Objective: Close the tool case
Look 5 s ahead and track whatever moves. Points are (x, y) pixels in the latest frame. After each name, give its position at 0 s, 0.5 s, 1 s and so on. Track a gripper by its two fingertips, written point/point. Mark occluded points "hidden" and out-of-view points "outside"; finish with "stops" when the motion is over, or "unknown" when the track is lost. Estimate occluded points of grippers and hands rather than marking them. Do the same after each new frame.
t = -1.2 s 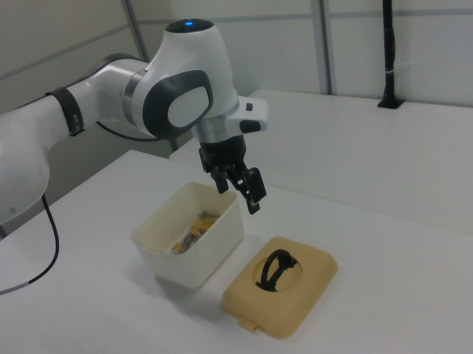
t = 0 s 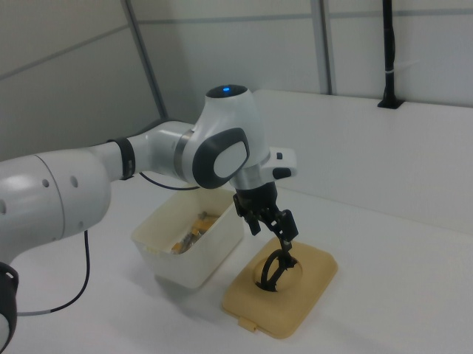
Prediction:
tan lid with black handle: (280, 286) (280, 286) (280, 286) (280, 286) (284, 281) (288, 275) (279, 264) (254, 244) (230, 225) (213, 221) (196, 218)
gripper: (288, 250)/(259, 235) (283, 255)/(254, 242) (287, 266)/(259, 254) (281, 269)/(264, 261) (277, 267)/(273, 265) (285, 261)/(282, 259) (276, 242)/(272, 241) (259, 219)/(256, 217) (227, 205)/(224, 203) (199, 195)/(196, 194) (186, 195)/(183, 194)

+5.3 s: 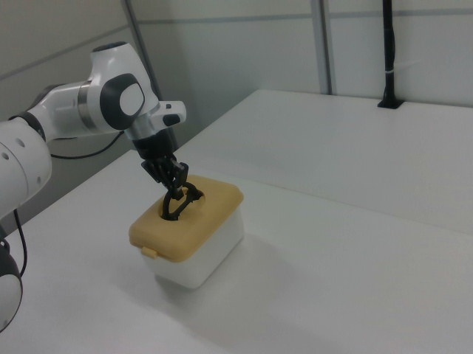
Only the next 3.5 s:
gripper: (181, 198)/(178, 197) (176, 200)/(173, 199) (178, 195)/(175, 194) (185, 196)/(179, 194) (191, 197)/(173, 191) (189, 192)/(164, 186) (201, 176)/(173, 170) (225, 185)/(192, 178)

